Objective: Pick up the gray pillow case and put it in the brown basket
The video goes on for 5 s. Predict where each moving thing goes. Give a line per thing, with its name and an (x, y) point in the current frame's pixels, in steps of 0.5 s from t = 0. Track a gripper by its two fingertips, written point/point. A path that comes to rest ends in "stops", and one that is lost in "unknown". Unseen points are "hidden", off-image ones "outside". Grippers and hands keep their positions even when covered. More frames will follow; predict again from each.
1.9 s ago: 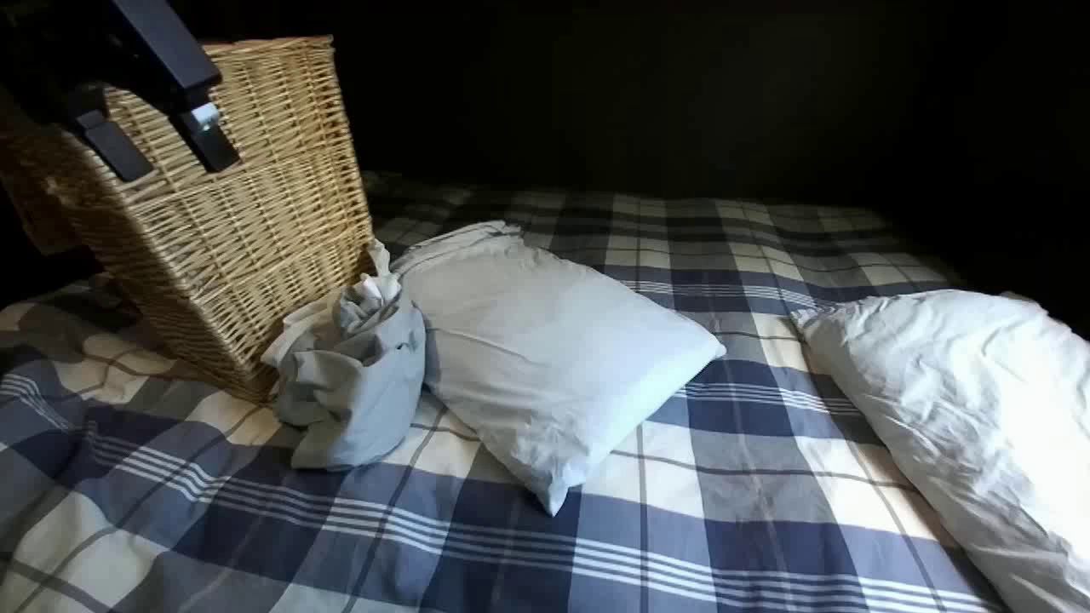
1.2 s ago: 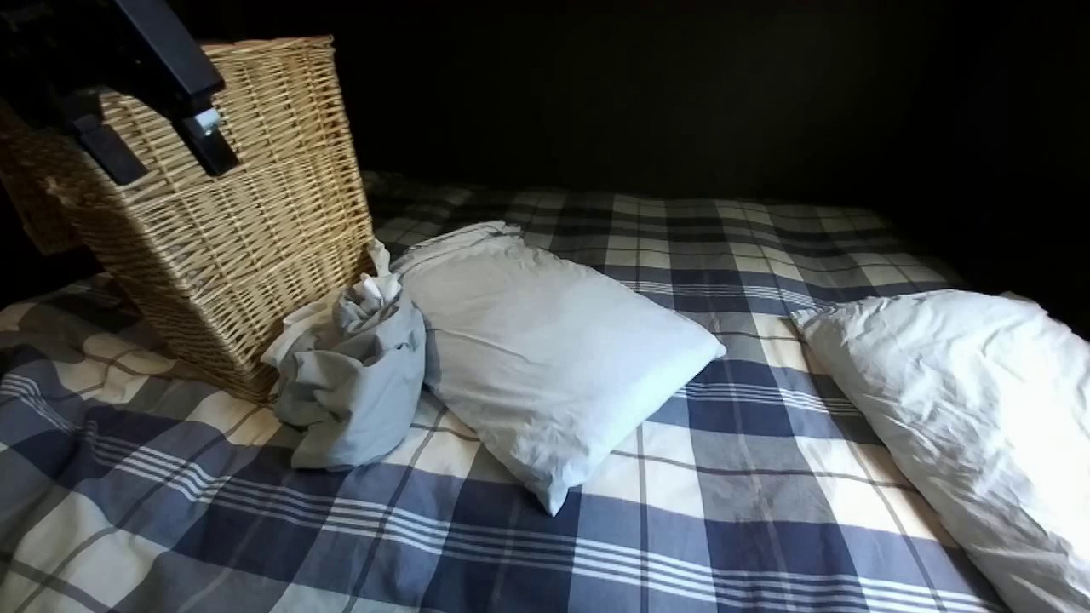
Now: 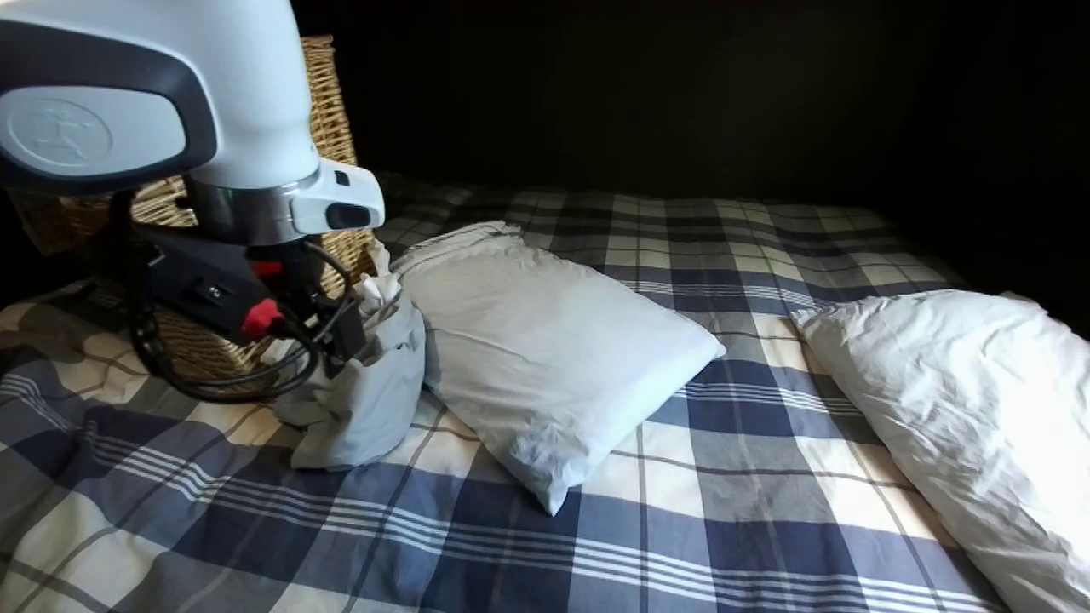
gray pillow case: (351, 385) (351, 385) (351, 385) (351, 385) (351, 385) (352, 386) (353, 387) (353, 389) (353, 389) (351, 379) (344, 341)
gripper: (334, 372)/(266, 340) (342, 371)/(275, 339) (359, 372)/(303, 339) (377, 402)/(333, 366) (383, 402)/(360, 375) (370, 387)/(367, 383) (388, 381)/(365, 357) (407, 384)/(370, 345) (393, 398)/(376, 380) (383, 366)/(382, 365) (371, 255)/(370, 254)

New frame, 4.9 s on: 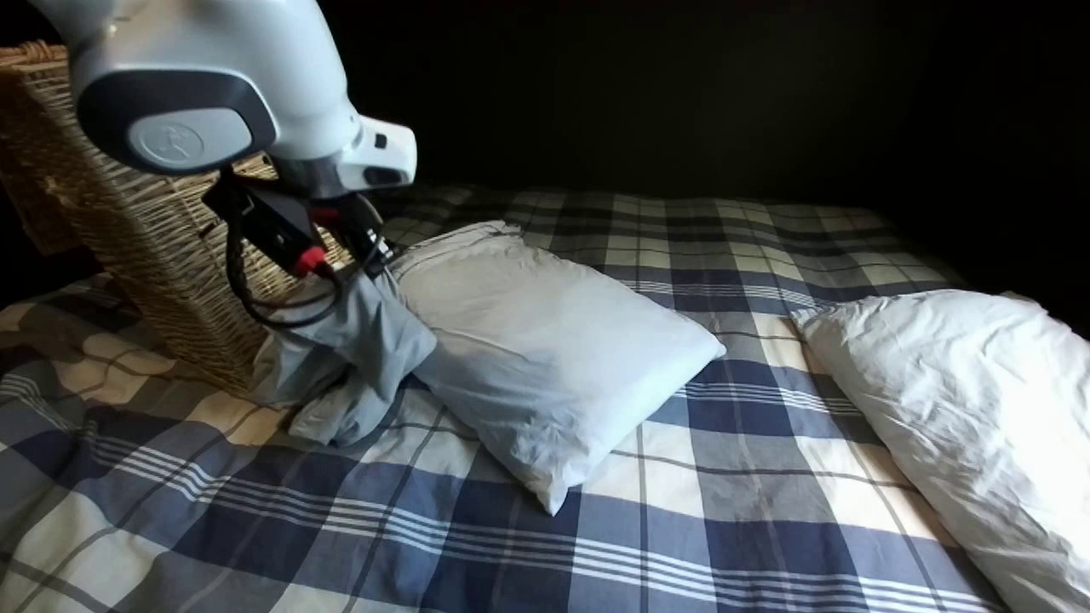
gray pillow case: (344, 352) (341, 266) (314, 214) (285, 164) (251, 124) (200, 111) (157, 101) (162, 117) (167, 131) stops
gripper: (375, 276)/(375, 275) (305, 91)/(304, 91) outside outside outside outside outside outside outside/(176, 4) outside outside

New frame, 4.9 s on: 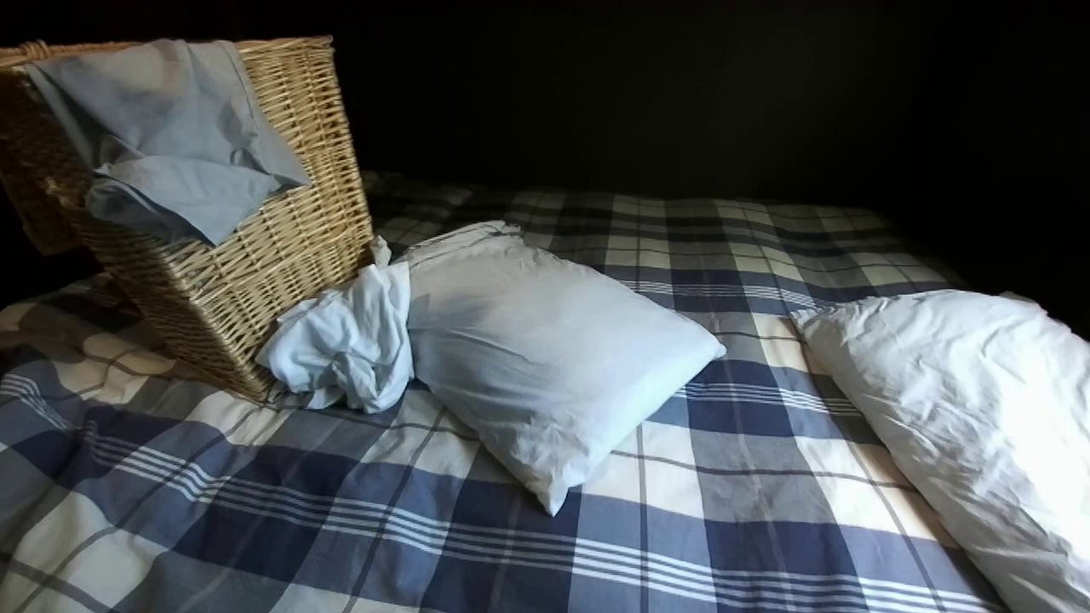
gray pillow case: (167, 131) (167, 131) (167, 131) (167, 131) (167, 132) (168, 137) (166, 139) (165, 140) (171, 129) (151, 78) (130, 48)
gripper: outside (168, 12)/(54, 0) (157, 41)/(37, 27) (189, 134)/(72, 124) (242, 196)/(141, 198) (249, 196)/(157, 205) (223, 194)/(146, 207) (174, 207)/(148, 212) (173, 176)/(170, 177) outside outside

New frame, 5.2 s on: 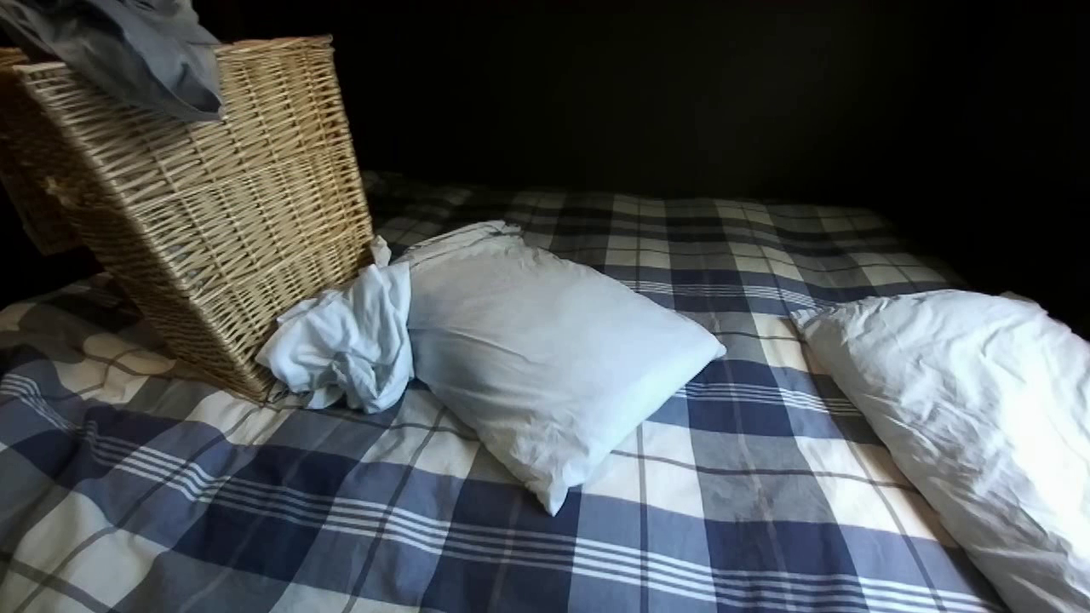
gray pillow case: (126, 44) (140, 64) (144, 66) (145, 65) (145, 65) (145, 65) (145, 65) (145, 65) (121, 50) (89, 36) hidden
gripper: outside (110, 40)/(91, 49) (136, 37)/(73, 53) outside outside (227, 80)/(119, 69) (249, 86)/(159, 86) (206, 82)/(167, 84) (129, 35)/(127, 35) outside outside

